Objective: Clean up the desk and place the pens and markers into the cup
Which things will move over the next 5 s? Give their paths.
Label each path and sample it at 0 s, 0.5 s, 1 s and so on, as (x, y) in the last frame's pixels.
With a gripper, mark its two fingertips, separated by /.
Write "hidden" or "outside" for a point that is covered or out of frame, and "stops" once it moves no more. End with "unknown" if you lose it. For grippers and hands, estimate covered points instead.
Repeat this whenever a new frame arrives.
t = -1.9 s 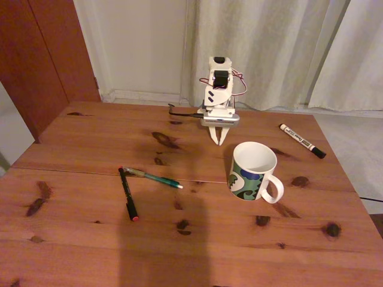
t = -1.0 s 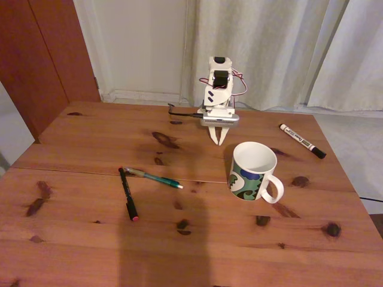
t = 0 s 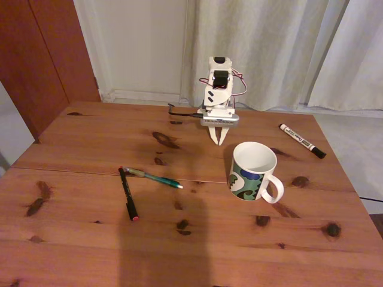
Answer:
gripper: (217, 145)/(217, 145) (218, 144)/(217, 144) (219, 137)/(219, 137) (238, 136)/(238, 136) (264, 130)/(264, 130) (282, 124)/(282, 124) (286, 129)/(286, 129) (299, 134)/(299, 134) (302, 140)/(302, 140) (307, 132)/(307, 132) (308, 129)/(308, 129)

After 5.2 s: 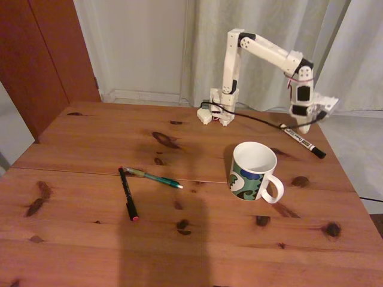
white marker with black cap: (303, 141) (303, 141) (303, 141) (303, 141) (303, 141) (302, 141) (302, 142) (301, 141) (300, 142) (298, 151) (298, 147)
gripper: (308, 135)/(308, 135) (304, 143)/(304, 143) (304, 144)/(304, 144) (306, 144)/(302, 148) (307, 140)/(304, 144) (305, 140)/(301, 144) (305, 136)/(302, 140) (301, 140)/(298, 144) (302, 142)/(301, 144) (302, 155)/(300, 157) (302, 151)/(299, 152)

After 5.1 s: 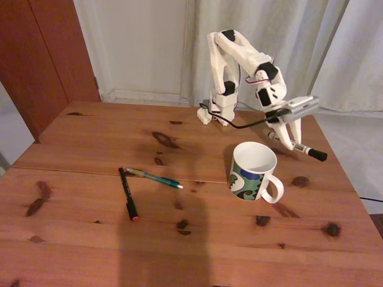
white marker with black cap: (297, 146) (296, 125) (299, 104) (299, 120) (279, 133) (260, 146) (257, 158) (257, 168) (263, 166) stops
gripper: (301, 148)/(298, 150) (299, 127)/(296, 129) (304, 108)/(299, 110) (303, 125)/(298, 127) (279, 144)/(274, 146) (265, 153)/(260, 154) (260, 161)/(256, 162) (259, 162)/(251, 163) (259, 156)/(251, 158) (243, 162)/(243, 162) (223, 162)/(223, 162)

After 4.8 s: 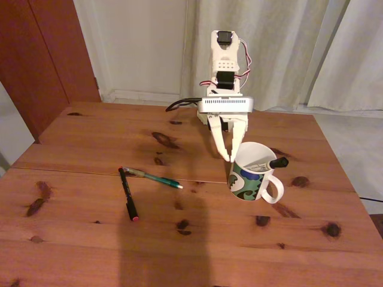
gripper: (232, 162)/(232, 162) (207, 161)/(207, 161) (193, 143)/(193, 143) (175, 146)/(175, 146) (169, 147)/(169, 147) (167, 161)/(167, 161) (165, 159)/(165, 159) (159, 171)/(159, 171) (155, 177)/(157, 173) (153, 176)/(155, 172) (145, 178)/(147, 174)

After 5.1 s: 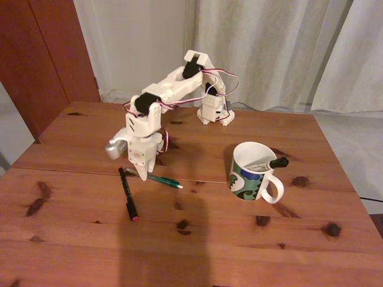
teal translucent pen: (153, 178) (153, 178) (152, 174) (151, 170) (124, 198) (125, 183) (125, 182) (125, 180) (124, 180) (124, 180) (124, 172)
black pen with red ends: (128, 194) (128, 194) (125, 196) (122, 197) stops
gripper: (145, 180)/(148, 175) (147, 181)/(149, 177) (146, 181)/(147, 179) (147, 168)/(148, 167) (160, 156)/(160, 156) (142, 173)/(142, 173) (133, 177)/(134, 176) (139, 172)/(139, 168) (131, 173)/(131, 169) (132, 184)/(131, 179) (131, 188)/(130, 183)

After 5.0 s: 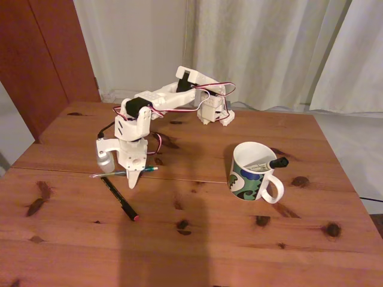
teal translucent pen: (124, 172) (124, 172) (124, 172) (124, 172) (124, 172) (125, 173) (126, 175) (126, 151) (145, 136) (181, 133) (194, 132)
gripper: (131, 188)/(130, 183) (140, 178)/(139, 173) (137, 171)/(135, 167) (131, 171)/(129, 166) (130, 175)/(128, 171) (130, 178)/(129, 174) (130, 178)/(130, 176) (135, 155)/(134, 154) (153, 141)/(153, 140) (184, 144)/(183, 143) (204, 134)/(202, 134)

